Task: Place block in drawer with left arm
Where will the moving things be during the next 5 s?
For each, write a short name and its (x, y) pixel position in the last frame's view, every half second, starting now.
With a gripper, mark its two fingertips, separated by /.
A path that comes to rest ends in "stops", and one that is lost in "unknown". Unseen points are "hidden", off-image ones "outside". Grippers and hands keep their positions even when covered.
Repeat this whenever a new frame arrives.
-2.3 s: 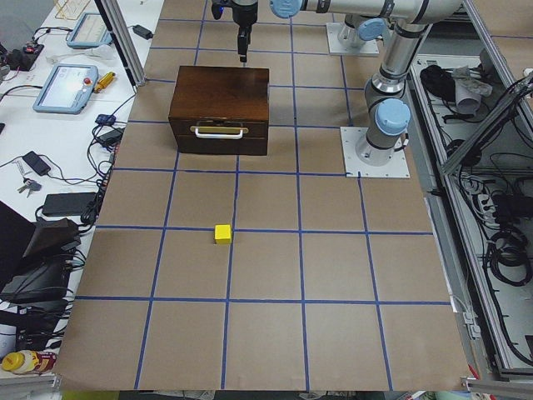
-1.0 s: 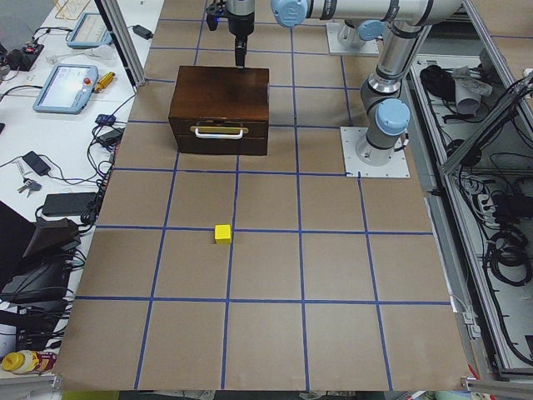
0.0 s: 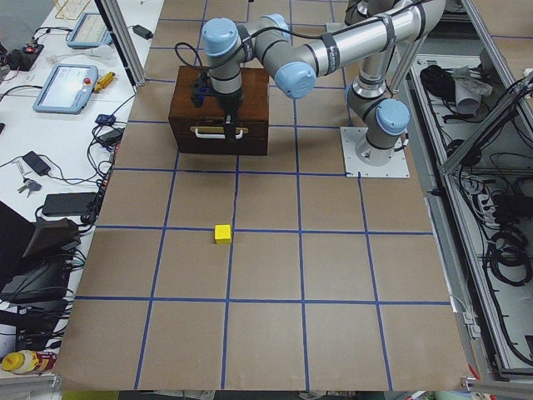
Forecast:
wooden drawer with white handle: (219, 116) (219, 116) (219, 116) (219, 116) (219, 116) (219, 116) (219, 124) (218, 135) (218, 142) (218, 146) (217, 148)
robot gripper: (230, 141)/(231, 127) (228, 148)/(229, 135) (226, 156)/(227, 142) (224, 161)/(224, 148) (221, 166)/(222, 152) (219, 170)/(220, 156) (220, 180)/(221, 166) (223, 192)/(224, 178) (225, 199)/(226, 185) (227, 202)/(228, 188) (234, 182)/(234, 168)

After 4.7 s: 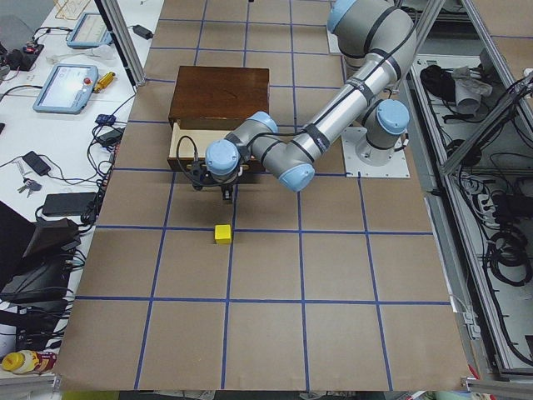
robot gripper: (227, 203)/(228, 189) (237, 170)/(238, 156) (247, 137)/(248, 124) (253, 103)/(253, 91) (247, 74)/(248, 62) (246, 70)/(246, 58) (240, 87)/(245, 74) (232, 124)/(244, 112) (224, 161)/(243, 152) (216, 198)/(243, 193) (212, 226)/(242, 223)

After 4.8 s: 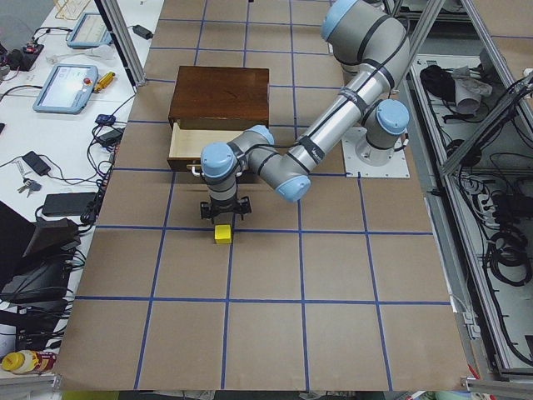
yellow block: (223, 234) (223, 234) (223, 234) (223, 234) (223, 234) (223, 234) (223, 227) (220, 193) (217, 146) (218, 138) (219, 143)
robot gripper: (212, 222)/(242, 219) (212, 233)/(241, 231) (212, 238)/(239, 235) (212, 238)/(236, 236) (213, 238)/(234, 237) (214, 238)/(233, 236) (213, 229)/(232, 228) (211, 195)/(230, 194) (208, 148)/(226, 148) (208, 140)/(227, 140) (209, 146)/(230, 145)

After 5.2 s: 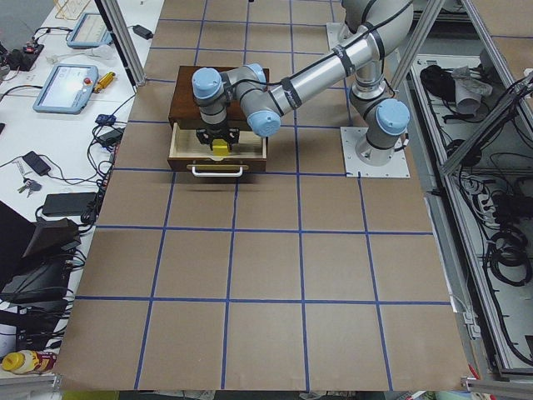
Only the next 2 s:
robot gripper: (210, 148)/(231, 148) (211, 127)/(241, 125) (231, 105)/(258, 96) (243, 87)/(261, 76) (247, 74)/(253, 63)

